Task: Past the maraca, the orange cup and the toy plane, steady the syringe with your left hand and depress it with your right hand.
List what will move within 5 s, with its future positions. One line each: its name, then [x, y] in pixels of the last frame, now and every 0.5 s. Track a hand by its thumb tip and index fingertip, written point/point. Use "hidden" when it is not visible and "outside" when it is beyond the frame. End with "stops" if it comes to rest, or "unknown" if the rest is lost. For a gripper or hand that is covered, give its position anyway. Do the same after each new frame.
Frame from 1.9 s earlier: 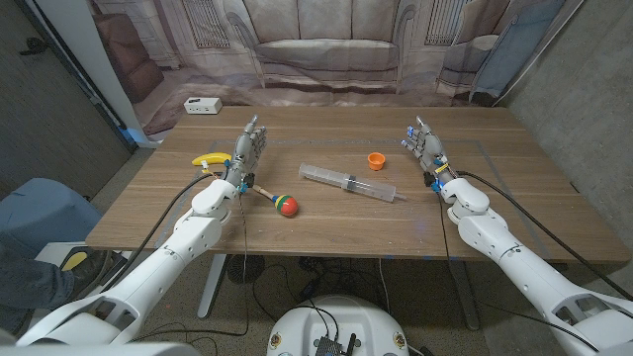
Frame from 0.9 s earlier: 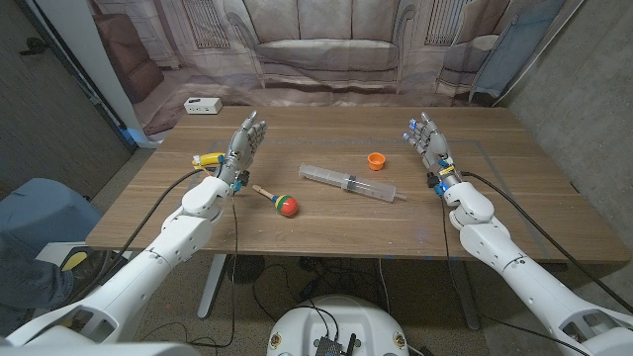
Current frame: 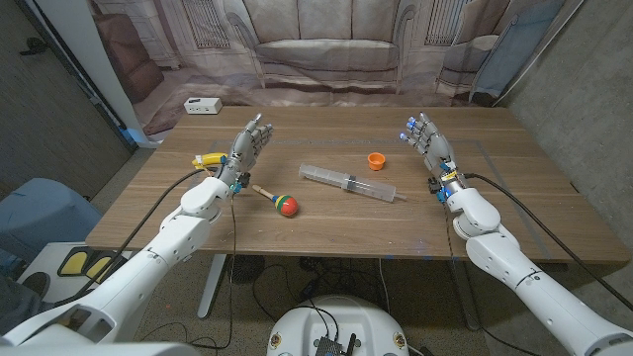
left robot hand: [260, 115]/[271, 125] [262, 116]/[273, 126] [256, 112]/[267, 122] [254, 108]/[266, 119] [253, 105]/[265, 114] [254, 103]/[267, 113] [257, 101]/[270, 110] [258, 101]/[271, 110] [254, 103]/[268, 112] [249, 101]/[262, 110] [249, 101]/[263, 110]
right robot hand: [421, 114]/[411, 120] [419, 116]/[408, 121] [410, 117]/[403, 119] [403, 121]/[398, 119] [396, 128]/[395, 122] [391, 136]/[395, 126] [385, 143]/[393, 129] [375, 149]/[388, 130] [366, 155]/[381, 133] [363, 159]/[376, 137] [362, 164]/[374, 140]

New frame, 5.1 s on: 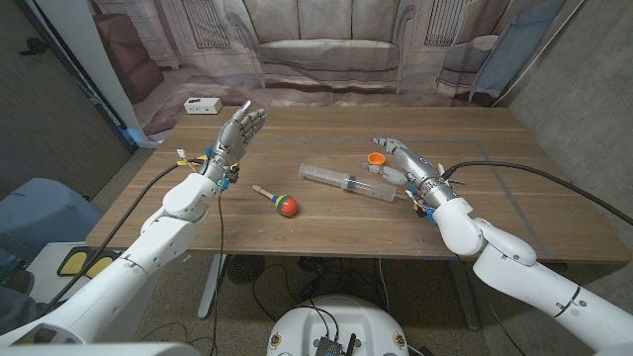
right robot hand: [362, 165]/[374, 140] [360, 170]/[373, 143] [359, 173]/[371, 148] [360, 177]/[370, 153] [361, 180]/[368, 157] [362, 185]/[368, 162] [364, 188]/[370, 165] [363, 191]/[369, 169] [363, 193]/[369, 173] [363, 196]/[369, 175] [364, 199]/[369, 177]

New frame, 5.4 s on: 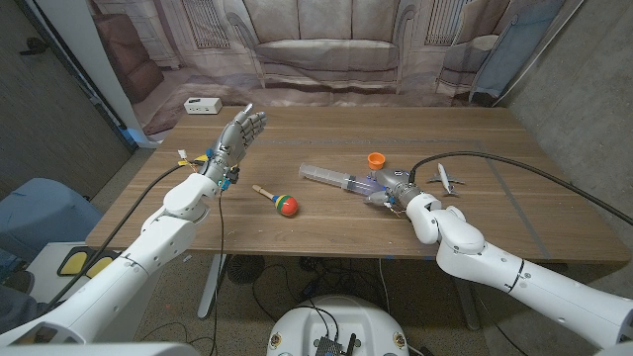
large clear plastic syringe: [349, 183] [349, 183] [349, 182] [348, 181] [348, 180] [350, 178] [351, 173] [352, 166] [352, 157] [353, 148] [353, 139]
left robot hand: [250, 105]/[263, 113] [251, 104]/[265, 113] [252, 103]/[265, 112] [253, 103]/[265, 112] [253, 104]/[265, 112] [253, 104]/[265, 112] [255, 103]/[267, 111] [257, 101]/[268, 110] [259, 99]/[269, 108] [261, 95]/[271, 103] [268, 89]/[278, 97]
right robot hand: [364, 201]/[369, 178] [364, 200]/[368, 179] [365, 199]/[367, 178] [364, 197]/[366, 177] [363, 196]/[365, 176] [363, 191]/[367, 173] [364, 185]/[369, 167] [364, 181]/[370, 162] [364, 175]/[371, 158] [365, 168]/[373, 151] [367, 161]/[375, 145]

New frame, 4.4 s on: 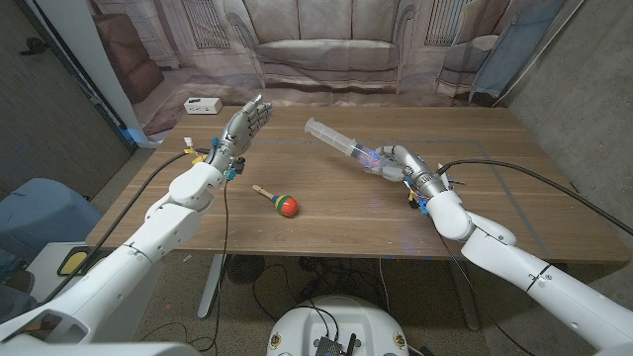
large clear plastic syringe: [353, 149] [353, 141] [353, 134] [352, 132] [351, 129] [349, 128] [347, 127] [346, 125] [347, 124] [351, 124] [355, 125]
left robot hand: [260, 96]/[270, 104] [267, 90]/[277, 98] [274, 85]/[284, 92] [282, 83]/[291, 89] [289, 83]/[298, 88] [294, 83]/[302, 88] [297, 84]/[303, 89] [297, 83]/[303, 87] [299, 82]/[305, 86] [304, 83]/[310, 86] [310, 84]/[316, 87]
right robot hand: [365, 169]/[373, 152] [367, 162]/[375, 146] [369, 158]/[376, 141] [370, 156]/[375, 139] [369, 154]/[374, 136] [368, 152]/[373, 134] [367, 151]/[371, 133] [366, 149]/[370, 131] stops

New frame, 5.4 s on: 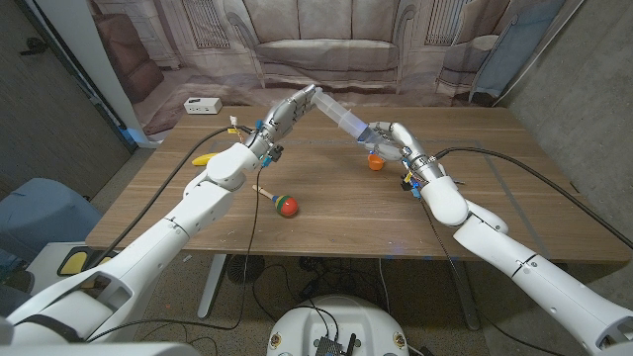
large clear plastic syringe: [357, 127] [358, 127] [360, 128] [362, 128] [365, 131] [367, 132] [369, 131] stops
left robot hand: [314, 85]/[319, 89] [317, 86]/[323, 90] [320, 88]/[326, 92] [324, 90]/[329, 95] [327, 93]/[333, 98] [332, 94]/[337, 99] [335, 96]/[340, 100] [340, 97]/[344, 101] [344, 98]/[348, 103] stops

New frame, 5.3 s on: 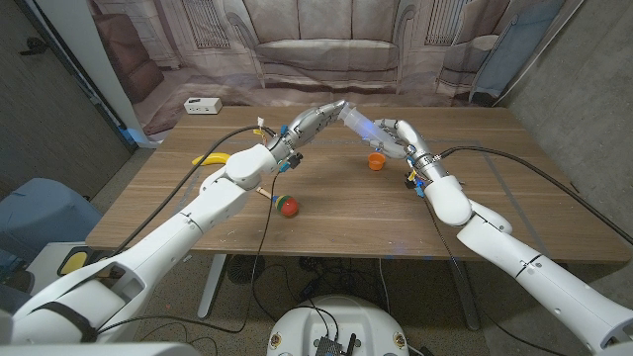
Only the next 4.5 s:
large clear plastic syringe: [373, 133] [373, 133] [373, 133] [373, 133] [375, 134] [376, 136] [376, 138] [374, 143] [372, 147] [370, 152]
left robot hand: [344, 101]/[348, 105] [340, 99]/[344, 103] [336, 97]/[340, 102] [330, 95]/[334, 100] [315, 91]/[320, 95] [302, 87]/[307, 92] [297, 87]/[302, 93] stops
right robot hand: [370, 143]/[374, 124] [370, 143]/[374, 124] [371, 143]/[374, 124] [371, 143]/[374, 124] [373, 144]/[376, 124] [374, 145]/[377, 126] [373, 148]/[377, 128] [371, 152]/[375, 133] [369, 156]/[373, 137] [366, 160]/[371, 141]

